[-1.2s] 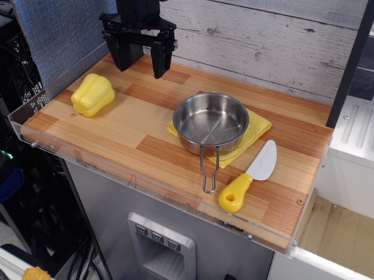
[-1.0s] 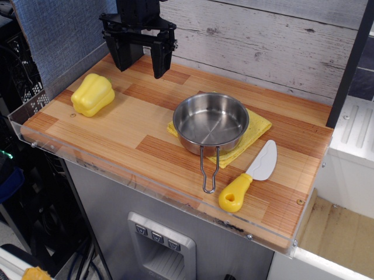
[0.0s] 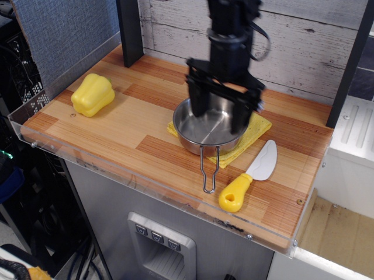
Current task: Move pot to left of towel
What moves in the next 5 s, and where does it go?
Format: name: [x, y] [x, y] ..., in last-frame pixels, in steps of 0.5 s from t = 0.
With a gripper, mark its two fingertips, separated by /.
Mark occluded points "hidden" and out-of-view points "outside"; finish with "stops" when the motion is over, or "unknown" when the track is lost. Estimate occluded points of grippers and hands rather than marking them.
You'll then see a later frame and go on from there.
steel pot with wire handle: [211, 125] [211, 125] [211, 125] [204, 125] [198, 127] [167, 97] [137, 71] [144, 75] [146, 80] [140, 89] [138, 91]
folded yellow towel: [219, 128] [219, 128] [219, 128] [215, 126] stops
black robot gripper: [198, 116]/[236, 133] [212, 129]/[250, 148] [211, 138]/[242, 154] [216, 141]/[231, 150] [217, 140]/[226, 147] [184, 104]/[193, 109] [153, 72]/[161, 76] [159, 75]/[167, 79] [161, 82]/[169, 86] [155, 93]/[163, 97] [153, 92]/[166, 97]

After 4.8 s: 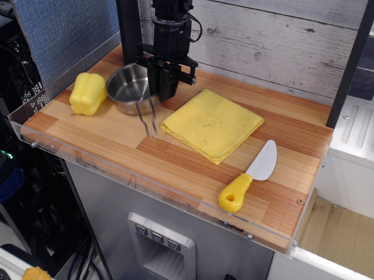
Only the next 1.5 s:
black robot gripper: [154, 96]/[162, 101] [152, 85]/[172, 91] [150, 74]/[181, 80] [148, 65]/[188, 72]

